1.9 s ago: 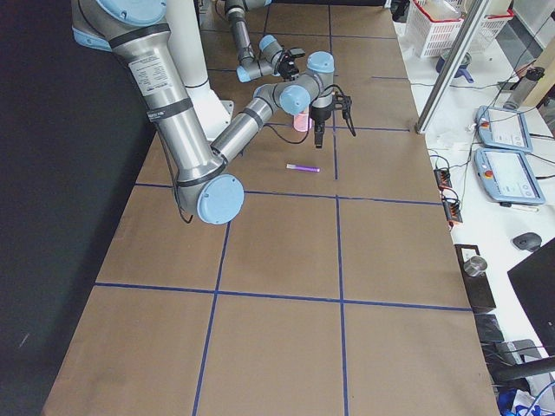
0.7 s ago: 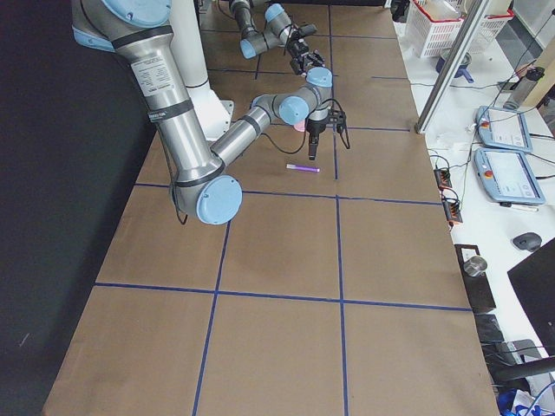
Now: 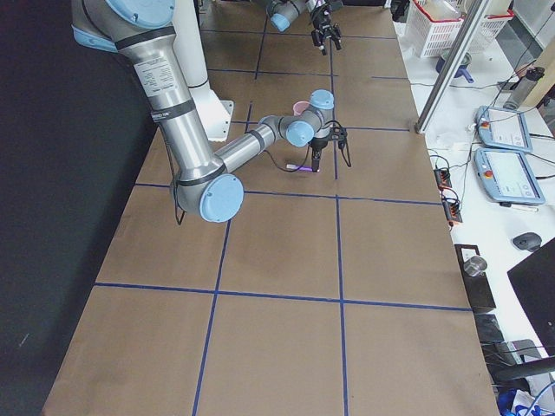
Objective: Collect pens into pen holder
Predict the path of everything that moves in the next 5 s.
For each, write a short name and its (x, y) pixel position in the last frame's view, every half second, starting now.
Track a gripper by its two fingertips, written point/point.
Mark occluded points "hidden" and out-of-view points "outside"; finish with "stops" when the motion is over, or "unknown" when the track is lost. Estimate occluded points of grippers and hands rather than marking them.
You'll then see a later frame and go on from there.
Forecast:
purple pen: (303, 168) (303, 168) (303, 168) (303, 168) (304, 168) (307, 159) (315, 124) (323, 89) (320, 89) (316, 93) (312, 98)
robot's left gripper: (337, 54)/(324, 59) (337, 42)/(326, 46) (336, 38)/(325, 42) (336, 38)/(324, 42) stops
robot's right gripper: (316, 155)/(314, 171) (311, 158)/(310, 174) (310, 162)/(308, 177) (309, 166)/(308, 176) (309, 169)/(309, 174) (312, 166)/(312, 169) (324, 133)/(325, 136) (333, 84)/(334, 88) (322, 74)/(323, 77) (317, 86)/(319, 88) (317, 92)/(318, 95)

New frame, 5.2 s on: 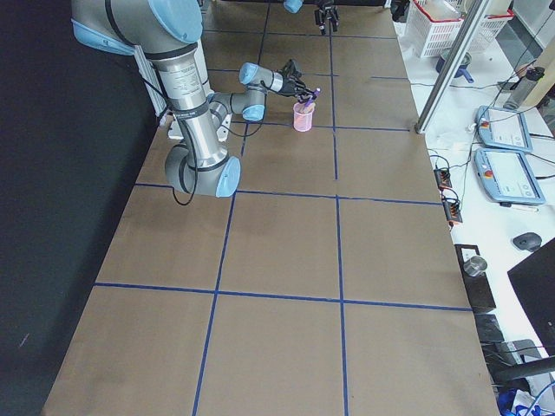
purple pen: (310, 101) (305, 107) (300, 113) stops
robot's left gripper: (333, 36)/(322, 39) (333, 37)/(322, 39) (333, 37)/(322, 40) (335, 33)/(324, 36) (341, 16)/(331, 21) outside/(333, 0) outside outside stops
robot's right gripper: (314, 95)/(315, 98) (310, 98)/(311, 102) (304, 83)/(310, 95) (310, 69)/(319, 84) (328, 97)/(336, 113) (342, 153)/(351, 172) (324, 221)/(330, 248) (304, 254)/(306, 284) (289, 273)/(286, 306) (292, 273)/(289, 306) (296, 270)/(290, 302)

